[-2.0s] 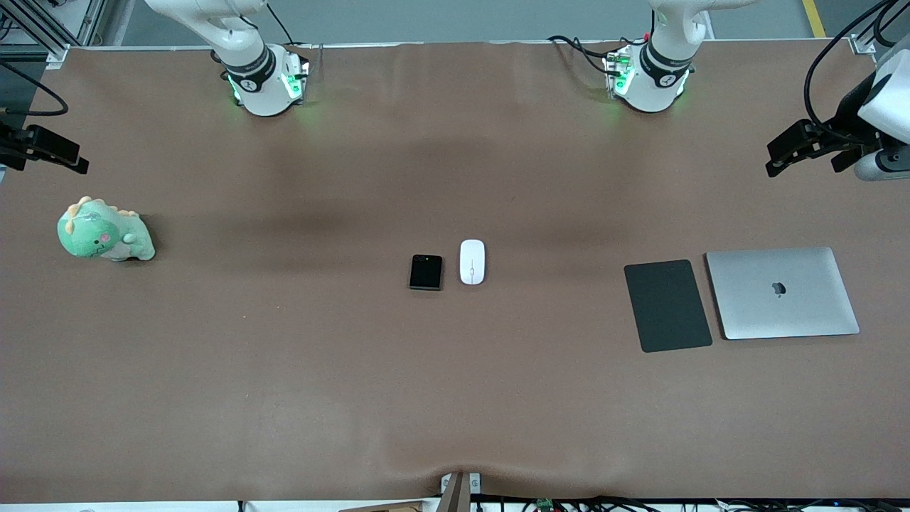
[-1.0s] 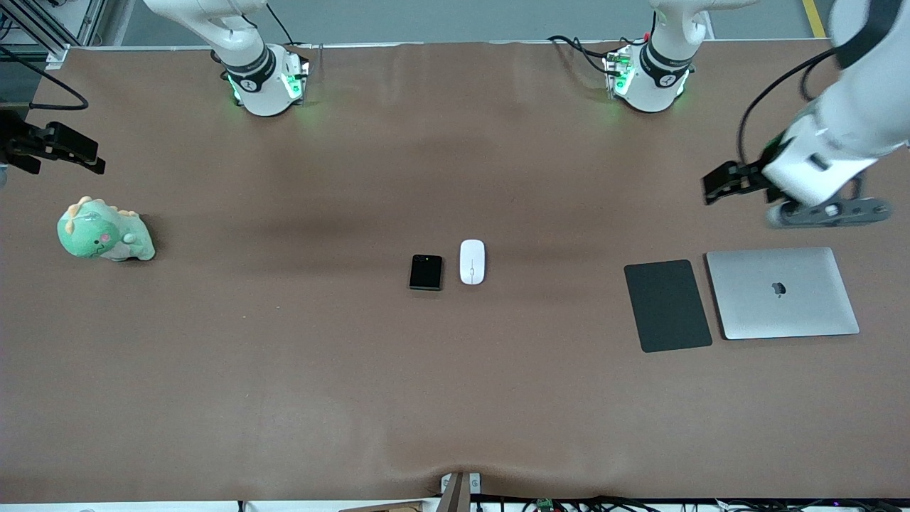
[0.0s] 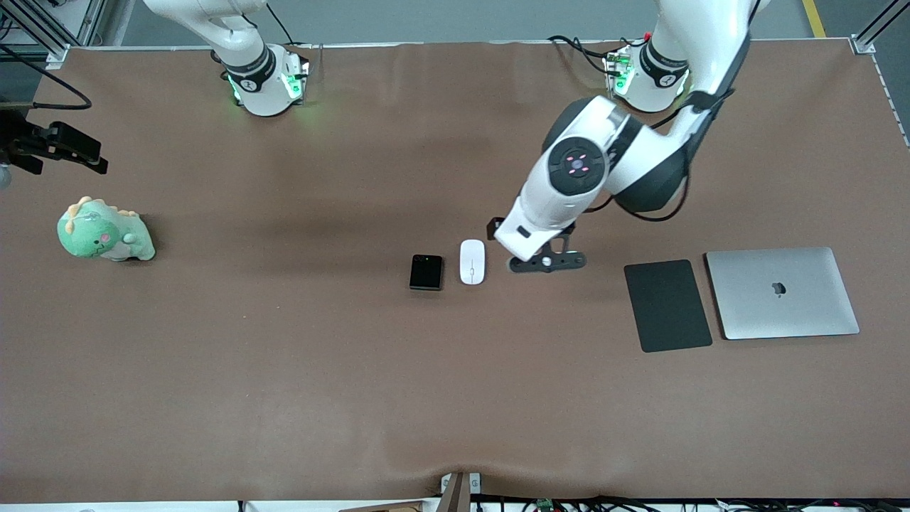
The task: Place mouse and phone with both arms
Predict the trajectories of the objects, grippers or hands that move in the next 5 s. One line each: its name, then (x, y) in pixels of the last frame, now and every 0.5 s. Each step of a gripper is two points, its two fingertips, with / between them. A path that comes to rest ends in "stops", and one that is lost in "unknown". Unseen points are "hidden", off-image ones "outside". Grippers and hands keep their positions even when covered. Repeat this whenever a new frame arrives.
white computer mouse: (472, 262) (472, 262) hidden hidden hidden (508, 297) hidden hidden hidden hidden (676, 311)
robot's left gripper: (500, 239)/(544, 236) (466, 255)/(504, 254) (458, 256)/(491, 256) (458, 259)/(488, 259) (459, 262)/(481, 262) (477, 286)/(501, 285) (544, 310)/(570, 308) (612, 315)/(639, 315) (646, 311)/(672, 310) (656, 311)/(681, 311) (664, 311)/(688, 310)
robot's right gripper: (44, 169)/(104, 168) (42, 169)/(102, 169) (42, 168)/(102, 168) (44, 168)/(104, 168) (43, 168)/(103, 168) (42, 167)/(102, 167) (41, 167)/(102, 167) (44, 170)/(103, 170) (54, 180)/(111, 181) (87, 207)/(139, 208) (132, 227)/(182, 227)

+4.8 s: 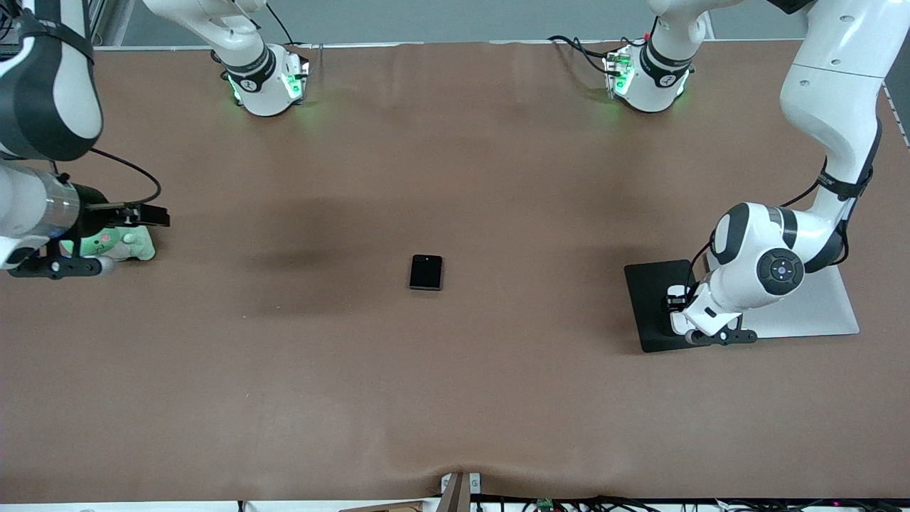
small black phone: (425, 272) (425, 272) (425, 272) (425, 272) (425, 272) (425, 272) (425, 272) (425, 272) (417, 274) (409, 276) (349, 285)
robot's left gripper: (668, 310)/(692, 310) (656, 312)/(680, 312) (650, 313)/(685, 313) (688, 327)/(732, 326) (763, 297)/(819, 290) (777, 237)/(837, 229) (779, 197)/(840, 188) (777, 183)/(836, 174) stops
robot's right gripper: (114, 221)/(165, 220) (191, 234)/(240, 236) (251, 247)/(296, 246) (309, 252)/(350, 254) (355, 259)/(394, 264) (385, 268)/(422, 271) (405, 264)/(440, 268) (413, 263)/(447, 267) (413, 268)/(442, 269) (397, 266)/(427, 269) (336, 274)/(367, 281)

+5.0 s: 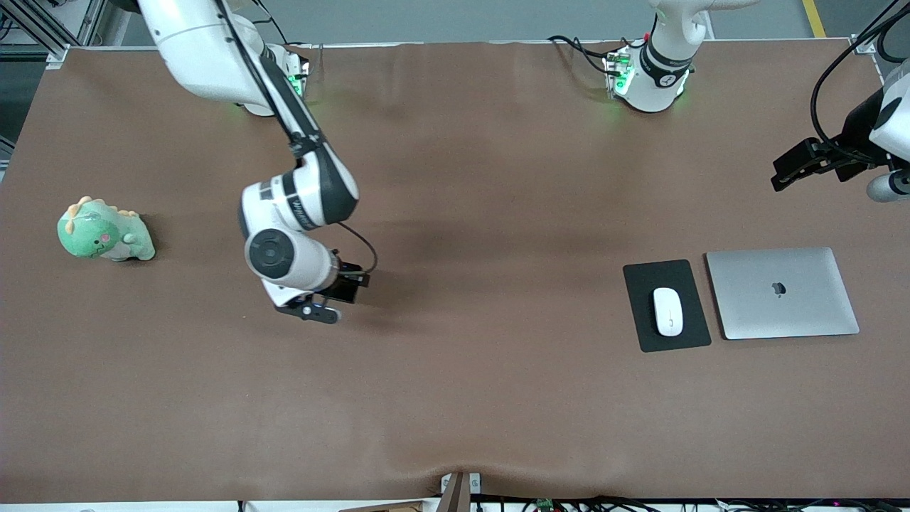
small black phone: (343, 286) (285, 272) (243, 263) (215, 257) stops
robot's right gripper: (330, 273)/(361, 280) (274, 260)/(304, 266) (231, 256)/(261, 259) (196, 250)/(224, 251) (191, 248)/(219, 248) (197, 252)/(224, 251) (193, 250)/(227, 250) (168, 272)/(204, 271) (127, 287)/(169, 283) (89, 287)/(136, 282) (44, 272)/(99, 266)

